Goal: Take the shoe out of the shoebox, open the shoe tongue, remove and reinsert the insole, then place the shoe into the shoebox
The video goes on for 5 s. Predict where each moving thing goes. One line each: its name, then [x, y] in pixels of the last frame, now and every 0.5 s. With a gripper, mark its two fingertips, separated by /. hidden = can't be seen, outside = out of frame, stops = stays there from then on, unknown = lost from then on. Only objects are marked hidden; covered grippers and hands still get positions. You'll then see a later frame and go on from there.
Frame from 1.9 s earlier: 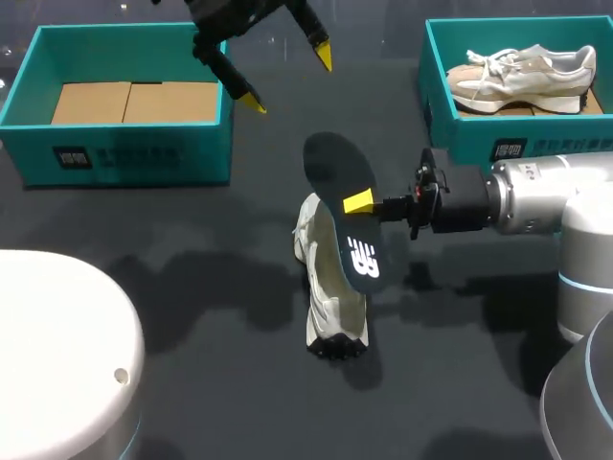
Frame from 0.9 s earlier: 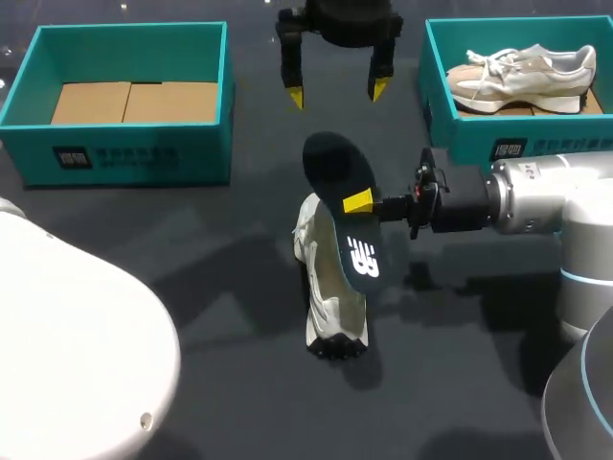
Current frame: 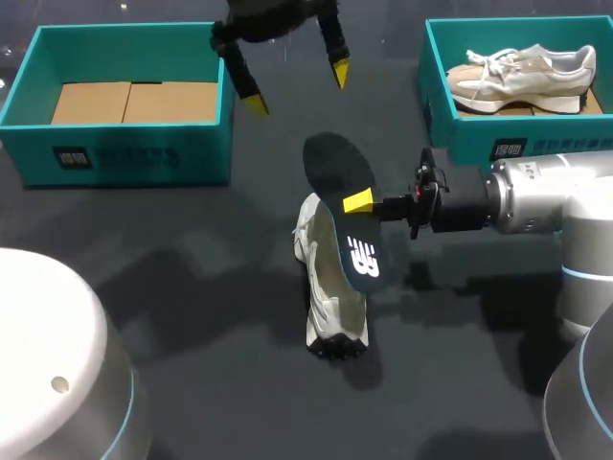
black insole with white logo: [346, 210] [346, 210] [346, 210] [346, 209] [346, 207] [343, 201] [335, 199] [328, 201] [323, 203] [320, 204] [318, 206]
robot's left gripper: [336, 86]/[271, 111] [308, 89]/[252, 132] [276, 113]/[228, 158] [261, 119]/[227, 170] [254, 126]/[236, 179] [276, 155]/[268, 202] [285, 163]/[287, 206] [305, 159]/[305, 198] [316, 175]/[315, 191] [318, 179]/[318, 186] [320, 181]/[319, 190]
robot's right gripper: [343, 208]/[343, 210] [343, 208]/[343, 211] [343, 208]/[343, 211] [342, 208]/[342, 210] [343, 208]/[342, 210] [339, 196]/[339, 199] [334, 193]/[333, 196] [325, 198]/[325, 201] [319, 201]/[319, 203] [318, 202]/[318, 205] [315, 204]/[315, 206]

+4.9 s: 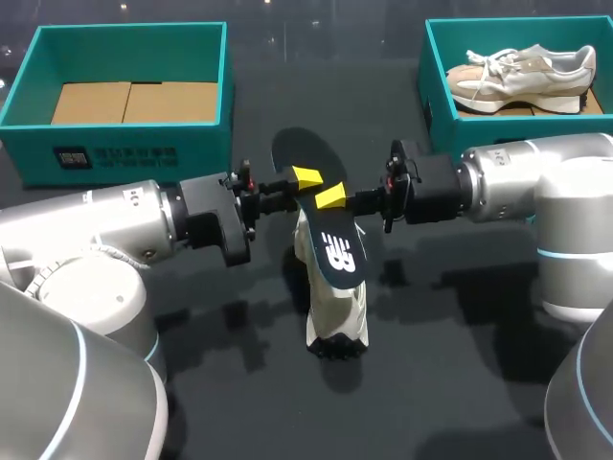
black insole with white logo: [318, 206] [319, 205] [300, 212] [285, 235] [279, 238] [272, 247] [278, 274] [286, 301] [293, 311] [309, 305] [322, 300]
robot's left gripper: [320, 180]/[319, 189] [323, 185]/[323, 187] [307, 186]/[307, 189] [291, 215]/[290, 218] [285, 213]/[285, 217] [280, 223]/[279, 226] [300, 267]/[299, 271] [304, 281]/[303, 285] [309, 298]/[308, 302] [332, 296]/[332, 300] [333, 293]/[332, 297]
robot's right gripper: [315, 204]/[315, 206] [315, 202]/[315, 205] [348, 185]/[344, 217] [354, 194]/[355, 222] [357, 201]/[363, 214] [389, 232]/[396, 220] [416, 277]/[410, 246] [423, 283]/[412, 244] [412, 310]/[405, 263] [404, 315]/[399, 264] [395, 322]/[391, 270]

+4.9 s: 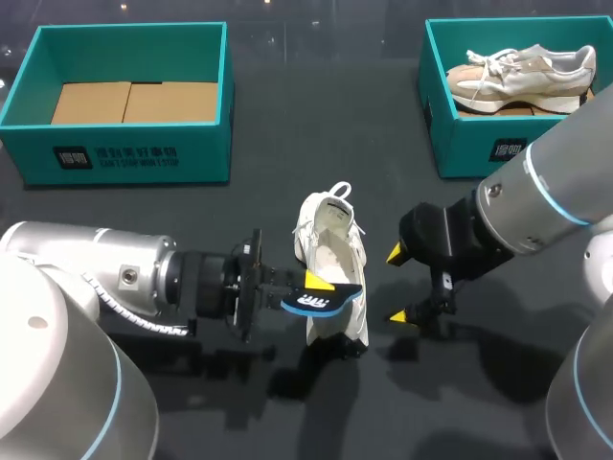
black insole with white logo: [323, 300] [317, 301] [315, 302] [323, 299] [331, 291] [338, 286] [342, 282] [340, 281] [338, 280] stops
robot's left gripper: [333, 294]/[333, 298] [328, 294]/[328, 298] [326, 296]/[326, 300] [332, 293]/[332, 297] [341, 290]/[341, 294] [349, 285]/[349, 289] [352, 284]/[352, 288] [348, 284]/[349, 287] [346, 281]/[347, 285] stops
robot's right gripper: [395, 322]/[391, 270] [385, 320]/[383, 271] [369, 322]/[369, 274] stops

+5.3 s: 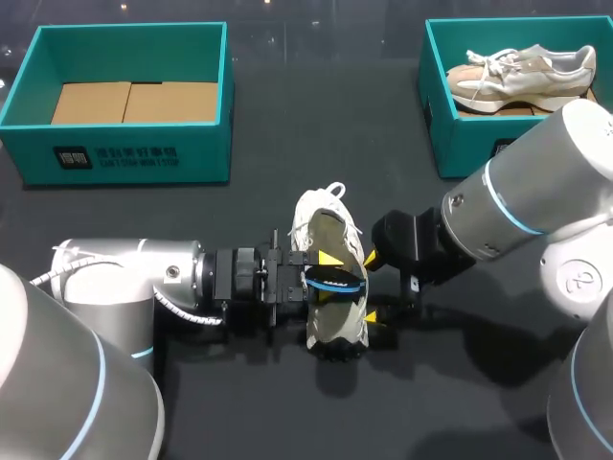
black insole with white logo: [335, 281] [335, 279] [335, 278] [331, 272] [331, 268] [333, 265] [333, 262] stops
robot's left gripper: [342, 269]/[342, 288] [345, 268]/[345, 288] [348, 271]/[348, 281] [340, 279]/[340, 283] [341, 275]/[341, 279] [344, 263]/[345, 283] [343, 279]/[343, 283] [337, 276]/[337, 280] [343, 266]/[344, 283] [338, 282]/[338, 285] [340, 277]/[340, 283]

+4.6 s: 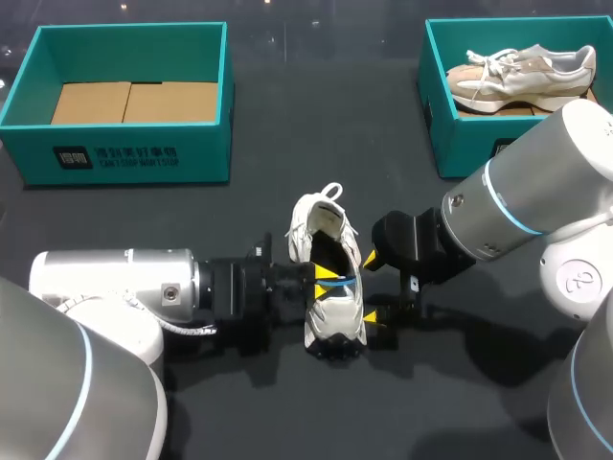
robot's left gripper: [336, 280]/[336, 283] [342, 271]/[342, 285] [347, 277]/[346, 289] [336, 276]/[336, 279] [341, 270]/[340, 287] [337, 272]/[334, 292] [317, 273]/[310, 296] [285, 260]/[274, 281] [233, 249]/[233, 249] [238, 246]/[238, 246] [263, 244]/[262, 244]
robot's right gripper: [367, 322]/[367, 275] [367, 322]/[367, 275] [367, 322]/[367, 275] [367, 322]/[367, 275] [367, 322]/[367, 275] [367, 319]/[368, 272] [400, 317]/[401, 268] [428, 314]/[426, 265] [431, 314]/[429, 265] [436, 314]/[435, 266] [463, 312]/[463, 263]

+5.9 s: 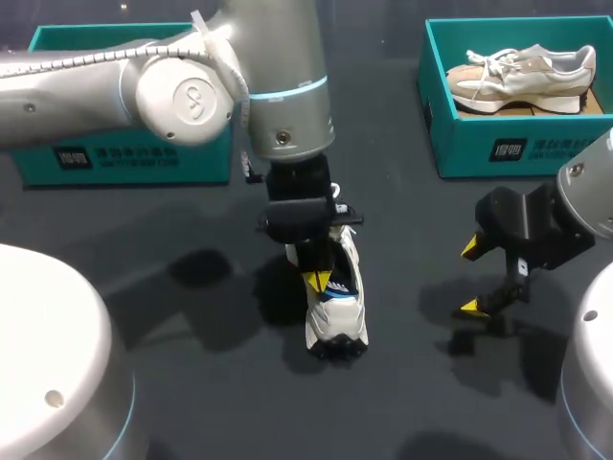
robot's left gripper: [319, 288]/[319, 288] [329, 302]/[329, 302] [327, 308]/[327, 308] [344, 301]/[344, 301] [345, 322]/[345, 322] [337, 314]/[337, 314] [332, 326]/[332, 326] [345, 310]/[345, 310] [339, 327]/[339, 327] [336, 292]/[336, 292] [333, 286]/[331, 286]

